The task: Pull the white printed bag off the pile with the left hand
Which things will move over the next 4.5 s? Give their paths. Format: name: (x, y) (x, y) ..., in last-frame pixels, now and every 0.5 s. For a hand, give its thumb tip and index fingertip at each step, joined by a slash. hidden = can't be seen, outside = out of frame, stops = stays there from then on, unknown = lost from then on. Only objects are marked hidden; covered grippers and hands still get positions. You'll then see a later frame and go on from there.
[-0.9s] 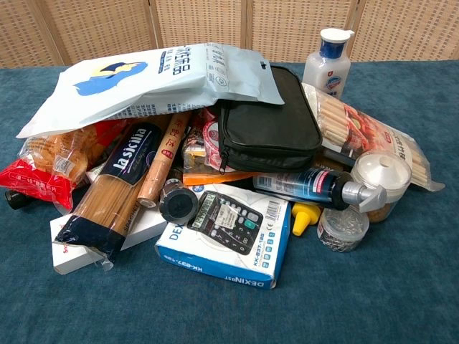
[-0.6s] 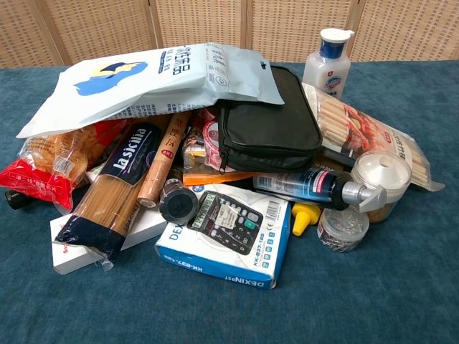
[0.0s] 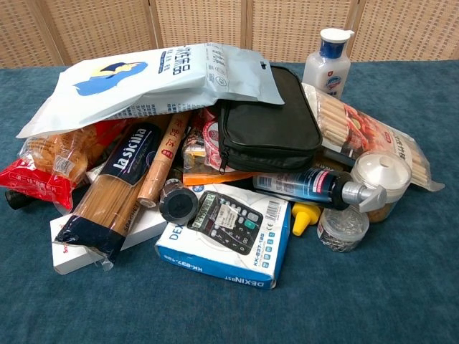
white printed bag: (153, 84) (153, 84) (153, 84) (153, 84) (153, 84) (153, 84) (151, 80) (128, 53) (63, 9) hidden
left robot hand: outside (22, 109)/(22, 39) (75, 112)/(75, 43) (107, 129)/(106, 59) (126, 139)/(123, 68) (123, 136)/(122, 64) (120, 116)/(122, 52) (109, 85)/(108, 42) outside outside

